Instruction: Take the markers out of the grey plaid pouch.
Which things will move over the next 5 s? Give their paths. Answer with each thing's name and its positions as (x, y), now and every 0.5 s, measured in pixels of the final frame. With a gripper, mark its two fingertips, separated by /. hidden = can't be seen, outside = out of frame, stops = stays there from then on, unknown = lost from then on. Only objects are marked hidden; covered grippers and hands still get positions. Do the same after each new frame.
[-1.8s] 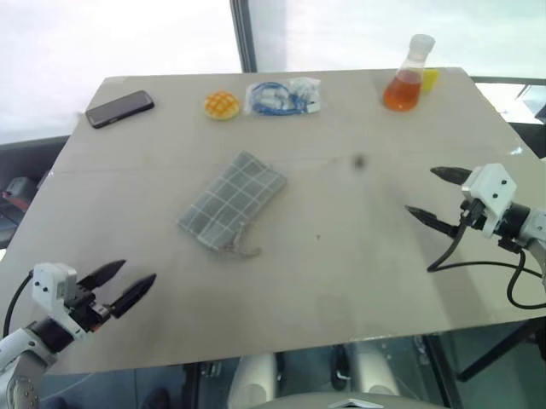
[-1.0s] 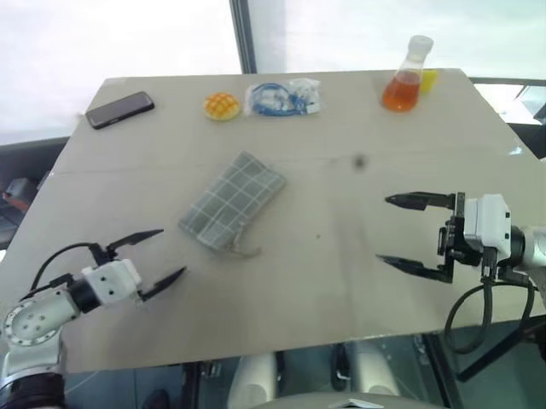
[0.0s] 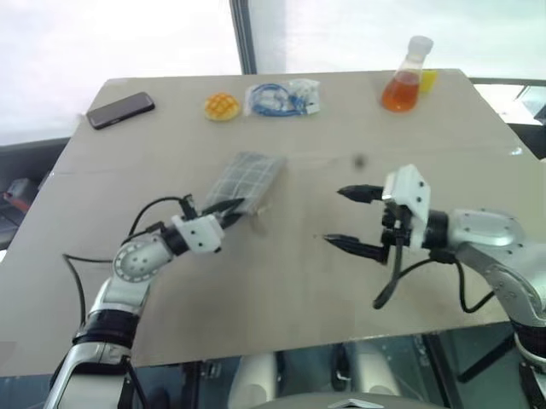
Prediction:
grey plaid pouch: (244, 185) (256, 180) (262, 183) (265, 184) (275, 185) (304, 189) (321, 189) (327, 191) (326, 194) (322, 193) (327, 196)
left gripper: (245, 199)/(243, 212) (253, 193)/(251, 203) (258, 197)/(254, 208) (261, 199)/(257, 210) (266, 197)/(260, 210) (291, 210)/(288, 222) (290, 187)/(295, 192) (289, 191)/(294, 197) (290, 195)/(294, 203) (294, 190)/(297, 200) (295, 186)/(300, 194)
right gripper: (337, 192)/(322, 237) (312, 193)/(293, 227) (284, 209)/(274, 225) (272, 216)/(268, 223) (276, 207)/(274, 211) (329, 179)/(328, 183) (374, 179)/(372, 183) (368, 189)/(367, 193) (350, 198)/(348, 202) (340, 199)/(336, 204) (355, 196)/(352, 200)

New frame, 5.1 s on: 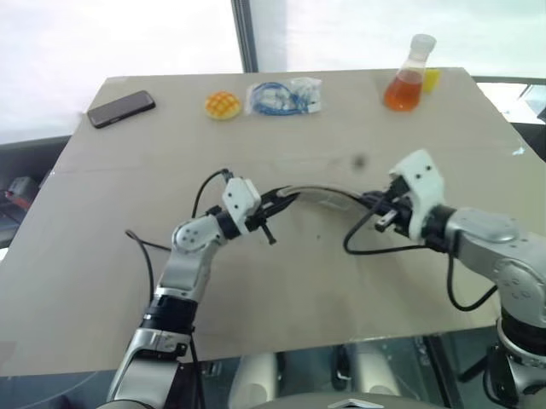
grey plaid pouch: (328, 198) (328, 195) (329, 201) (330, 207) (315, 206) (311, 201) (314, 187) (306, 177) (314, 180) (316, 187) (318, 193)
black marker with red cap: hidden hidden hidden hidden hidden hidden (338, 168) (427, 183) hidden hidden (473, 158)
left gripper: (295, 186)/(300, 193) (294, 184)/(300, 191) (298, 192)/(303, 198) (301, 200)/(306, 206) (299, 207)/(303, 213) (292, 205)/(296, 209) (284, 192)/(288, 195) (278, 195)/(281, 199) (282, 194)/(285, 198) (290, 197)/(293, 201) (298, 200)/(301, 204)
right gripper: (358, 195)/(356, 199) (350, 197)/(348, 202) (341, 199)/(338, 206) (331, 202)/(329, 210) (308, 204)/(306, 213) (305, 197)/(303, 204) (333, 166)/(328, 177) (421, 173)/(419, 180) (390, 168)/(387, 172) (357, 180)/(355, 185) (324, 192)/(322, 198)

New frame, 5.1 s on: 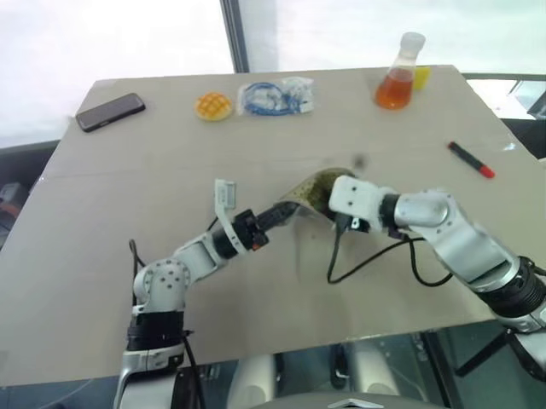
grey plaid pouch: (317, 194) (293, 193) (301, 186) (322, 200) (324, 210) (322, 216) (325, 216) (329, 219) (355, 222) (349, 220) (343, 214)
left gripper: (296, 202)/(299, 205) (282, 208)/(285, 212) (282, 201)/(286, 206) (298, 204)/(302, 208) (304, 212)/(309, 216) (304, 218)/(308, 223) (298, 222)/(302, 227) (304, 218)/(308, 224) (313, 227)/(317, 232) (307, 222)/(311, 225) (304, 209)/(308, 216)
right gripper: (320, 197)/(318, 203) (296, 193)/(289, 207) (325, 183)/(321, 190) (348, 192)/(345, 201) (334, 208)/(331, 217) (311, 217)/(309, 228) (311, 214)/(307, 226) (325, 216)/(322, 226) (337, 221)/(334, 234) (334, 219)/(330, 232) (328, 210)/(324, 220)

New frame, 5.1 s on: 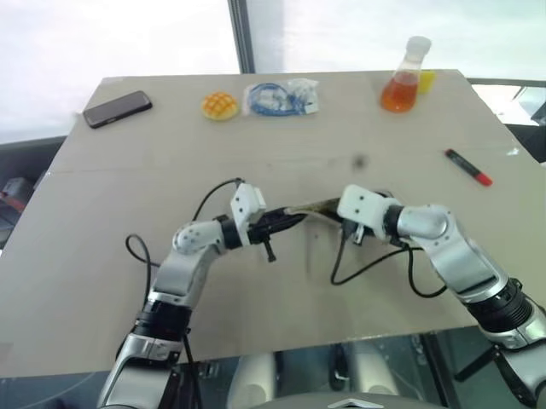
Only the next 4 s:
grey plaid pouch: (341, 213) (333, 204) (335, 179) (352, 141) (334, 156) (308, 176) (248, 164) (246, 181) (250, 192)
green highlighter: hidden (331, 208) (328, 161) (337, 128) (400, 153) (467, 211) hidden (463, 212) (463, 212)
left gripper: (303, 207)/(307, 215) (297, 195)/(301, 201) (296, 187)/(301, 193) (307, 152)/(311, 159) (300, 158)/(304, 163) (270, 179)/(275, 184) (217, 176)/(221, 184) (213, 201)/(219, 210) (215, 195)/(234, 228)
right gripper: (327, 209)/(322, 217) (321, 197)/(316, 204) (326, 141)/(318, 151) (341, 101)/(339, 107) (399, 133)/(393, 140) (457, 196)/(452, 203) (424, 187)/(402, 204) (361, 212)/(340, 231) (367, 221)/(347, 243)

